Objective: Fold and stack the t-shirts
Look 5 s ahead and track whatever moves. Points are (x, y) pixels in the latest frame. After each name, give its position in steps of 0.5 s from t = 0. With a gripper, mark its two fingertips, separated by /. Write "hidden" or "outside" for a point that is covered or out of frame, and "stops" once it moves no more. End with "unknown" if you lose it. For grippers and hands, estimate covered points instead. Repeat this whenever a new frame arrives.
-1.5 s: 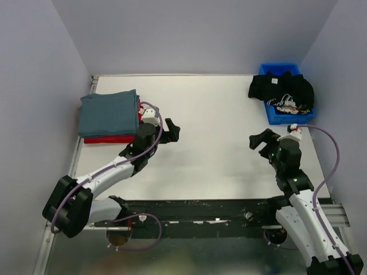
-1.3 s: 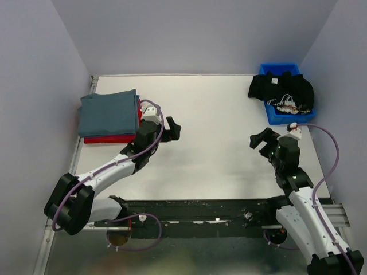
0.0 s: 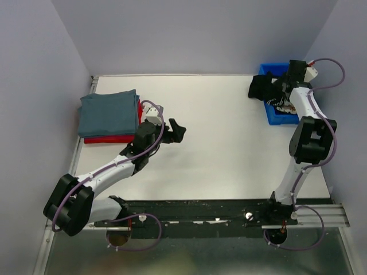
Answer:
black floral t-shirt: (282, 92) (262, 110) (241, 128) (222, 146) (222, 146) (221, 146) (224, 144) (227, 142) (229, 140) stops
robot's left gripper: (170, 127)/(185, 128) (170, 128)/(185, 129) (170, 128)/(185, 129) (171, 127)/(186, 129) (176, 130)/(191, 131) (170, 142)/(183, 141) (176, 139)/(176, 139) (159, 121)/(170, 118) (172, 146)/(185, 144) (184, 140)/(184, 140) (170, 121)/(170, 121)
robot's right gripper: (279, 86)/(286, 95) (290, 83)/(290, 83) (285, 39)/(285, 39) (244, 99)/(258, 104) (237, 135)/(249, 139) (244, 148)/(256, 155) (246, 150)/(246, 150) (249, 110)/(261, 116) (245, 143)/(260, 150) (251, 158)/(262, 166) (252, 165)/(258, 169)

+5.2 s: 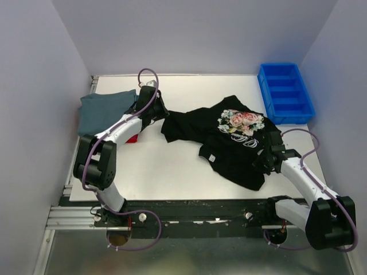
black floral t-shirt: (228, 137) (213, 127) (199, 118) (195, 122) (193, 131) (193, 131) (194, 131) (194, 131) (192, 131) stops
robot's left gripper: (168, 113)/(168, 113) (170, 73)/(170, 73) (153, 69)/(153, 69) (161, 58)/(161, 58) (155, 80)/(167, 76) (170, 142)/(178, 140) (165, 156)/(175, 153) (175, 158)/(183, 156) (173, 151)/(173, 151) (144, 137)/(144, 137) (134, 124)/(134, 124)
robot's right gripper: (255, 168)/(255, 168) (254, 143)/(254, 143) (232, 144)/(232, 144) (217, 159)/(228, 161) (233, 140)/(241, 142) (245, 128)/(252, 132) (242, 126)/(250, 130) (243, 127)/(250, 131) (246, 129)/(246, 129) (266, 134)/(266, 134) (271, 147)/(271, 147)

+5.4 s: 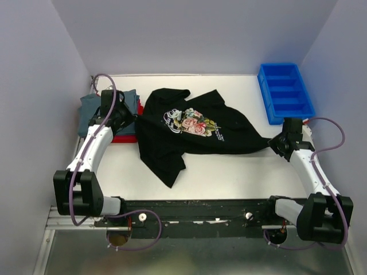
robot's left gripper: (136, 117)/(136, 117) (144, 96)/(144, 96) (132, 100)/(132, 100) (133, 98)/(133, 98) (135, 98)/(135, 98) (135, 98)/(135, 98) (142, 100)/(142, 100) (144, 101)/(144, 101) (143, 100)/(143, 100) (143, 100)/(143, 100) (139, 100)/(145, 96)
robot's right gripper: (272, 145)/(272, 145) (266, 121)/(266, 121) (251, 106)/(258, 115) (257, 116)/(262, 121) (254, 120)/(259, 125) (255, 122)/(255, 122) (265, 136)/(265, 136) (262, 143)/(269, 150) (257, 144)/(262, 150) (270, 141)/(270, 141) (266, 153)/(271, 161)

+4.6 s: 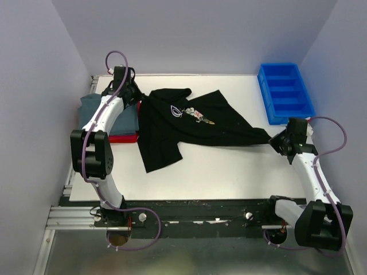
black floral t-shirt: (190, 125) (191, 126) (192, 127) (192, 126) (192, 125) (192, 125) (192, 125) (192, 124) (191, 114) (190, 96) (200, 113)
robot's left gripper: (142, 98)/(142, 98) (139, 101)/(148, 95) (159, 115)/(169, 111) (152, 139)/(161, 135) (142, 149)/(151, 144) (141, 164)/(149, 158) (141, 169)/(149, 164) (154, 159)/(154, 159) (149, 109)/(149, 109) (115, 38)/(115, 38) (52, 1)/(52, 1)
robot's right gripper: (271, 143)/(271, 143) (264, 152)/(269, 159) (262, 151)/(266, 158) (263, 152)/(266, 158) (269, 146)/(269, 146) (269, 143)/(269, 143) (268, 141)/(268, 141) (268, 141)/(268, 141) (278, 116)/(278, 116) (295, 72)/(295, 72) (324, 65)/(324, 65)

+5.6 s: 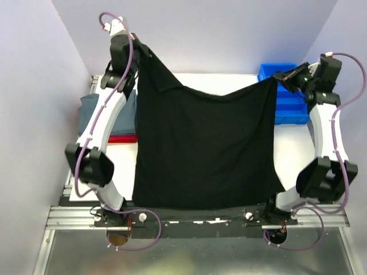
black floral t-shirt: (204, 143) (204, 120) (204, 97) (204, 101) (204, 113) (205, 119) (204, 118) (203, 115) (203, 114) stops
robot's left gripper: (145, 44)/(145, 44) outside (149, 63)/(149, 63) (148, 119)/(148, 119) (142, 136)/(142, 136) (149, 138)/(149, 138) (141, 116)/(141, 116) (143, 103)/(143, 103) (150, 93)/(150, 93) (147, 89)/(147, 89) (148, 88)/(148, 88)
robot's right gripper: (275, 74)/(275, 74) (294, 23)/(294, 23) (268, 94)/(268, 94) (272, 131)/(272, 131) (287, 148)/(287, 148) (281, 149)/(281, 149) (275, 145)/(275, 145) (275, 131)/(275, 131) (274, 128)/(274, 128) (272, 119)/(272, 119) (270, 112)/(270, 112)

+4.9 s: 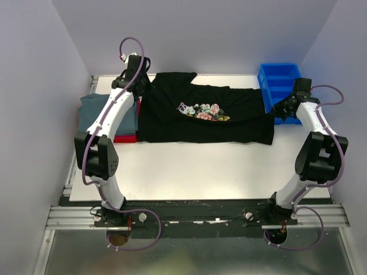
robot's left gripper: (148, 90)/(148, 90) (143, 85)/(156, 79) (153, 123)/(163, 117) (139, 131)/(148, 123) (137, 138)/(145, 129) (143, 143)/(150, 136) (143, 143)/(149, 135) (144, 142)/(149, 136) (138, 140)/(142, 136) (135, 138)/(139, 133) (141, 145)/(145, 140)
robot's right gripper: (271, 113)/(271, 113) (266, 110)/(270, 117) (264, 139)/(268, 146) (265, 140)/(267, 147) (268, 144)/(268, 144) (277, 140)/(277, 140) (280, 142)/(280, 142) (282, 142)/(282, 142) stops

